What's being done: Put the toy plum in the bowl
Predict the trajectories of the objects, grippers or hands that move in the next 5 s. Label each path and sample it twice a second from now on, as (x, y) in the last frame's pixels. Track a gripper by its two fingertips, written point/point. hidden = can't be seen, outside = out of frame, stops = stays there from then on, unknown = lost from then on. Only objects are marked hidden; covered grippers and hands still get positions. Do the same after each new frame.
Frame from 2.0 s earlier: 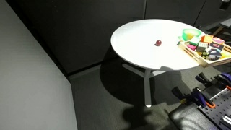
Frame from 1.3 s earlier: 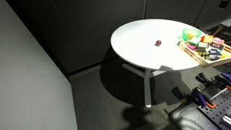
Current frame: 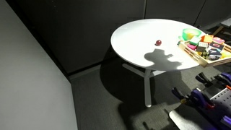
gripper: outside outside/(198, 3) outside/(197, 3) outside/(197, 4) outside/(190, 3) (195, 3)/(182, 6) (186, 11)/(175, 14) (183, 18)/(173, 20) (180, 23)/(170, 26) (176, 27)/(167, 30) (175, 27)/(166, 30)

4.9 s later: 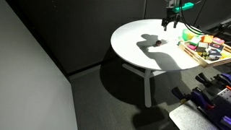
gripper: (175, 28)/(166, 30) (175, 27)/(166, 30) (175, 27)/(166, 30) (173, 29)/(164, 32) (169, 31)/(161, 35) (168, 33)/(160, 37) (165, 35)/(159, 39) (163, 36)/(157, 40) (161, 36)/(155, 41) (161, 38)/(154, 41) (161, 38)/(155, 42)

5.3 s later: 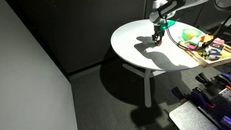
dark red toy plum: (159, 43) (158, 42) (157, 37) (160, 35) (165, 34) (170, 32) (175, 28) (179, 26) (183, 25) (187, 26) (187, 28)
gripper: (161, 41)/(156, 43) (160, 40)/(156, 42) (159, 36)/(155, 38) (162, 34)/(158, 36) (167, 32)/(162, 35) (173, 30)/(168, 32) (179, 27)/(173, 29) (183, 26)/(176, 26) (188, 25)/(181, 25) (192, 25)/(184, 25) (194, 25)/(185, 24)

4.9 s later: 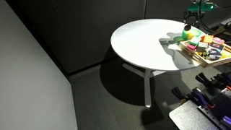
dark red toy plum: (187, 28) (187, 29) (186, 31) stops
gripper: (194, 25)/(186, 24) (195, 23)/(183, 23) (187, 23)/(175, 24) (184, 24)/(173, 26) (186, 23)/(175, 25) (183, 20)/(172, 23) (180, 16)/(169, 20) (179, 14)/(168, 18) (180, 13)/(169, 17) (182, 11)/(171, 15) (186, 8)/(174, 13)

